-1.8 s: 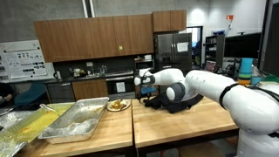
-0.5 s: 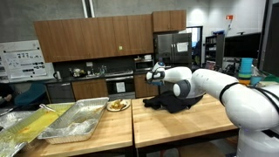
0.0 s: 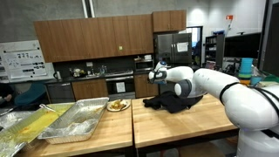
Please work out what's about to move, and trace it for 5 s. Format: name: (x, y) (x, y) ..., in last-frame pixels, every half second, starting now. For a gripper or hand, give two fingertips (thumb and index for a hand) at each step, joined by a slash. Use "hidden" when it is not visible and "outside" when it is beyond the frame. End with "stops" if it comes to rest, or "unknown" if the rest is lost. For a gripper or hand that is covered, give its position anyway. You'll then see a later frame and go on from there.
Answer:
gripper: (156, 83)/(149, 82) (160, 87)/(153, 89) (163, 85)/(156, 88) (167, 86)/(160, 89) (163, 87)/(157, 91) (163, 86)/(158, 90) (165, 85)/(159, 89) (166, 93)/(159, 97) (154, 98)/(147, 103) (149, 86)/(141, 89) (153, 80)/(145, 82)

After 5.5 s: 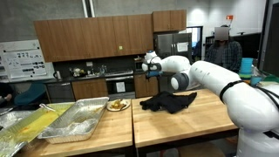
human hand: outside outside (175, 72)/(173, 73) (177, 73)/(175, 75) (183, 72)/(181, 74) (185, 68)/(182, 69) (186, 64)/(183, 65) (186, 63)/(184, 65) (186, 64)/(183, 65) (188, 64)/(185, 65) (192, 67)/(189, 68)
gripper: (157, 79)/(149, 81) (162, 80)/(154, 81) (165, 82)/(157, 82) (166, 83)/(158, 83) (165, 83)/(157, 84) (165, 84)/(157, 84) (166, 85)/(158, 86) (167, 87)/(158, 88) (164, 89)/(156, 90) (160, 87)/(153, 86) (157, 86)/(149, 85)

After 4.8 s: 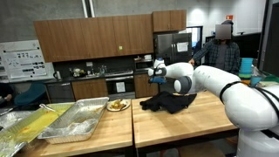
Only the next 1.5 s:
human hand: (191, 65)/(187, 64) (194, 72)/(192, 73) outside outside

